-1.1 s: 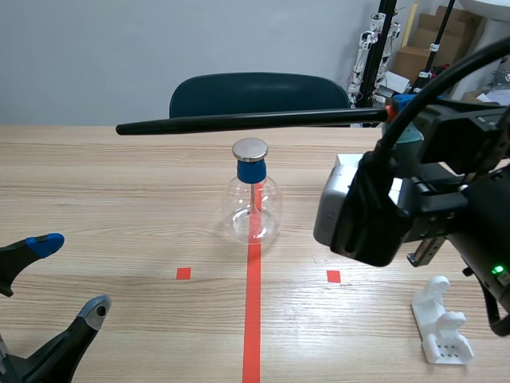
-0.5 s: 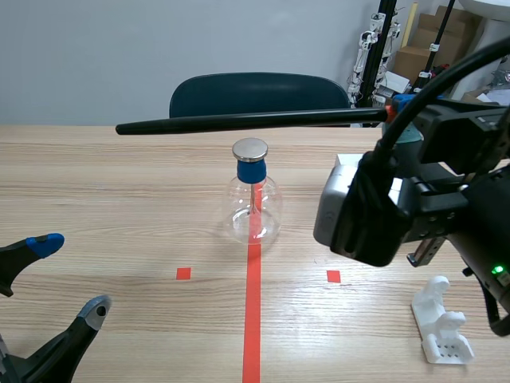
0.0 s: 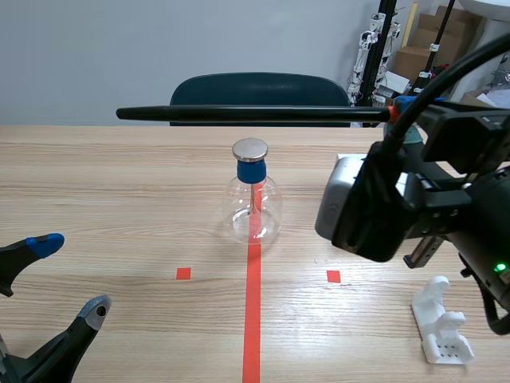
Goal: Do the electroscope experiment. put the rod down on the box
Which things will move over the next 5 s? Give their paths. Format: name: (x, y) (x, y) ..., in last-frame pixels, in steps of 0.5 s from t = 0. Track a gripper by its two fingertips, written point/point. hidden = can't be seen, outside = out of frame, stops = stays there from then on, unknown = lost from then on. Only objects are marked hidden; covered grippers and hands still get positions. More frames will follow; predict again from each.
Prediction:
black rod with red band: (320, 114) (331, 146) (341, 161) (343, 231) (331, 272) (351, 281) (339, 306) (338, 317) (336, 313) stops
robot's right gripper: (393, 121)/(399, 108) (395, 148)/(399, 136) (388, 170)/(387, 159) (386, 241)/(385, 231) (384, 279)/(381, 268) (404, 292)/(402, 283) (393, 316)/(390, 307) (388, 327)/(386, 317) (388, 332)/(380, 304) (395, 355)/(374, 276) (376, 282)/(369, 206)

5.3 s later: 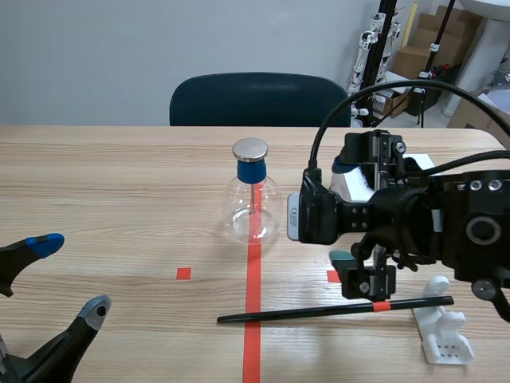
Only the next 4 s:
robot's right gripper: (332, 253)/(336, 177) (296, 283)/(307, 197) (302, 294)/(308, 197) (305, 307)/(310, 210) stops

